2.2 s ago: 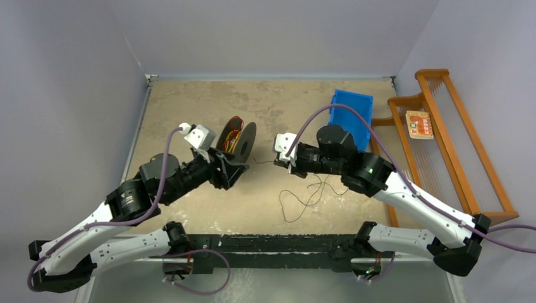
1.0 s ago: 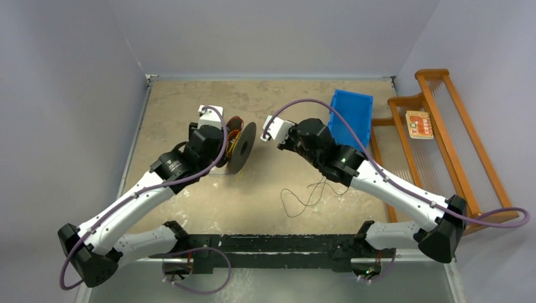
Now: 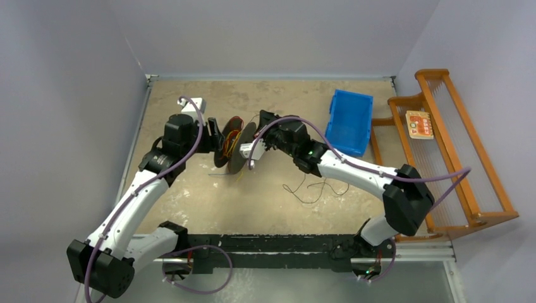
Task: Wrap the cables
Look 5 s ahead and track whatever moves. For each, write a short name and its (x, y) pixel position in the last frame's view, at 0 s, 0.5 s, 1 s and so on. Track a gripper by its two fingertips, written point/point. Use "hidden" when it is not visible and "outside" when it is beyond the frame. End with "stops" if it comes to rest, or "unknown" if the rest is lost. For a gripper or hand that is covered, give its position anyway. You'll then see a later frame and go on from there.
robot's left gripper: (209, 137)/(224, 138) (209, 137)/(224, 137) (209, 136)/(224, 136) (212, 138)/(226, 138) (217, 142)/(228, 142) stops
robot's right gripper: (260, 112)/(260, 112) (247, 113)/(247, 113) (234, 116)/(234, 116) (234, 120)/(234, 120) (232, 121)/(232, 121) (229, 125)/(229, 125) (230, 127)/(230, 127) (227, 128)/(227, 128) (227, 130)/(227, 130) (228, 129)/(224, 125) (248, 129)/(247, 118)

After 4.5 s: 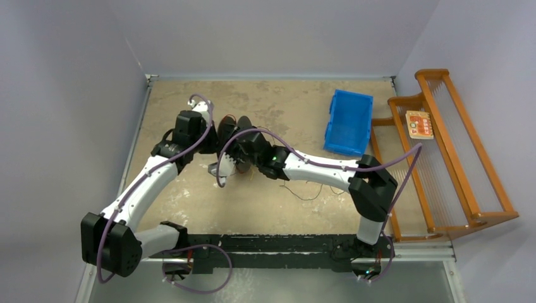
black spool with colored wires: (234, 145) (234, 146) (233, 147) (231, 149) (231, 150) (230, 151) (236, 155) (244, 164) (249, 168) (255, 150) (245, 127)
thin black cable: (300, 168) (299, 170) (297, 172) (297, 172) (300, 160) (303, 145) (311, 131) (324, 117) (328, 127) (328, 138) (317, 144)
robot's left gripper: (220, 143)/(221, 143) (218, 145)/(219, 145) (218, 146)/(219, 146) (217, 148)/(218, 148) (215, 146)/(217, 146) (215, 149)/(217, 149) (220, 149)/(221, 150) (227, 158)/(228, 158) (231, 162)/(232, 163) (231, 148)/(232, 148) (224, 130)/(225, 131)
robot's right gripper: (228, 129)/(224, 125) (250, 129)/(249, 118) (265, 150)/(274, 135) (272, 168)/(286, 161) (278, 172)/(281, 171) (298, 139)/(298, 139) (325, 118)/(325, 118) (341, 104)/(341, 104) (347, 114)/(347, 114) (340, 130)/(340, 130) (329, 144)/(329, 144)

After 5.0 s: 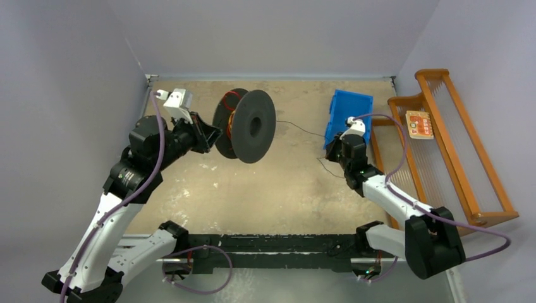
black spool with colored wires: (245, 126) (230, 105) (224, 100) (216, 107) (212, 119) (216, 131) (221, 148) (227, 165) (238, 172) (242, 170) (244, 159)
thin black cable: (316, 144) (297, 160) (276, 169) (258, 178) (249, 180) (247, 179) (249, 181) (254, 181) (267, 177) (271, 177) (273, 183)
robot's left gripper: (222, 129)/(223, 129) (210, 115)/(211, 115) (204, 111)/(206, 111) (201, 118)/(203, 118) (199, 127)/(200, 127) (203, 133)/(204, 133) (209, 142)/(211, 142) (216, 155)/(217, 155) (227, 161)/(228, 162) (229, 157)/(230, 158) (229, 149)/(230, 150)
robot's right gripper: (327, 145)/(327, 145) (290, 161)/(290, 161) (264, 174)/(264, 174) (247, 182)/(247, 182) (238, 179)/(238, 179) (231, 164)/(231, 164) (226, 150)/(226, 150) (242, 137)/(242, 137) (264, 132)/(264, 132) (277, 141)/(277, 141) (275, 153)/(277, 151)

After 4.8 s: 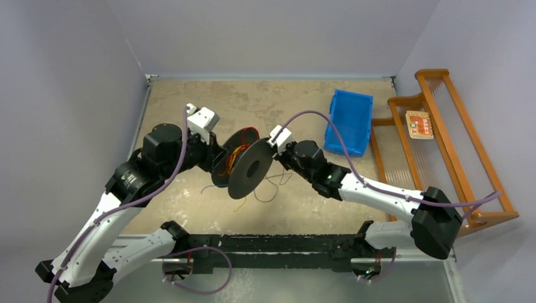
black spool with colored wires: (243, 162) (244, 154) (246, 145) (249, 131) (248, 119) (249, 116) (248, 114) (245, 109) (231, 102) (213, 97) (208, 101)
thin black cable: (271, 181) (277, 185) (282, 190) (281, 174) (278, 160) (274, 168) (272, 168) (270, 167) (269, 172) (260, 184) (245, 191)
robot's left gripper: (228, 150)/(230, 151) (229, 148)/(230, 148) (224, 135)/(225, 136) (224, 124)/(226, 125) (220, 112)/(221, 112) (221, 110)/(222, 111) (219, 109)/(220, 109) (217, 106)/(218, 107) (202, 101)/(203, 100) (192, 101)/(194, 101) (186, 100)/(188, 99)
robot's right gripper: (275, 148)/(276, 148) (273, 156)/(275, 153) (277, 160)/(279, 157) (275, 162)/(283, 153) (273, 171)/(287, 157) (274, 162)/(290, 149) (264, 163)/(275, 150) (268, 154)/(268, 154) (272, 166)/(272, 166) (260, 189)/(260, 189) (244, 214)/(244, 214)

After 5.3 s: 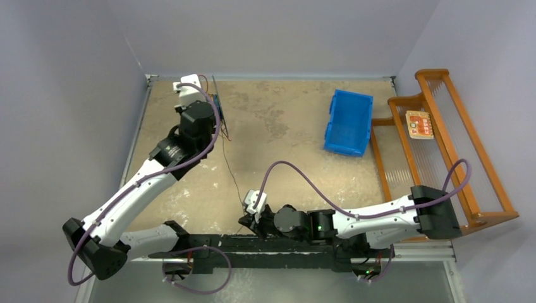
black spool with colored wires: (209, 107) (217, 128) (224, 149) (235, 164) (241, 175) (247, 177) (252, 162) (258, 148) (263, 139) (261, 135) (258, 135)
thin black cable: (236, 192) (242, 196) (254, 176) (267, 143) (275, 136) (283, 151) (285, 169) (284, 172) (288, 166) (293, 163) (296, 163)
robot's left gripper: (197, 106)/(198, 105) (209, 119)/(211, 119) (216, 138)/(217, 138) (229, 153)/(230, 154) (231, 164)/(232, 165) (233, 163)/(234, 164) (231, 149)/(232, 150) (235, 136)/(236, 136) (239, 125)/(240, 126) (232, 121)/(233, 122) (234, 124)/(235, 124)
robot's right gripper: (238, 221)/(238, 221) (239, 198)/(239, 198) (255, 149)/(255, 149) (267, 114)/(267, 114) (281, 103)/(281, 103) (280, 133)/(280, 133) (273, 150)/(273, 150) (269, 162)/(269, 162) (271, 166)/(274, 158) (285, 166)/(294, 149) (293, 157)/(308, 140)

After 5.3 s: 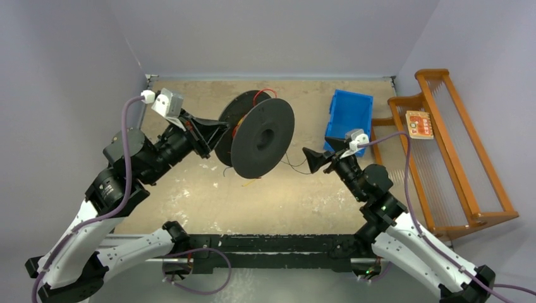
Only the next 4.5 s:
black spool with colored wires: (255, 134) (244, 124) (240, 115) (242, 106) (243, 101) stops
thin black cable: (294, 164) (288, 145) (288, 137) (294, 126) (296, 121) (298, 121) stops
robot's left gripper: (229, 121)/(230, 122) (216, 114)/(217, 115) (213, 108)/(214, 109) (213, 101)/(215, 101) stops
robot's right gripper: (304, 147)/(324, 136) (311, 154)/(330, 154) (292, 159)/(304, 159) (279, 145)/(288, 145) (272, 132)/(279, 132) (269, 125)/(273, 126) (269, 125)/(271, 125) (269, 123)/(271, 124) (270, 123)/(270, 123) (273, 133)/(273, 133)

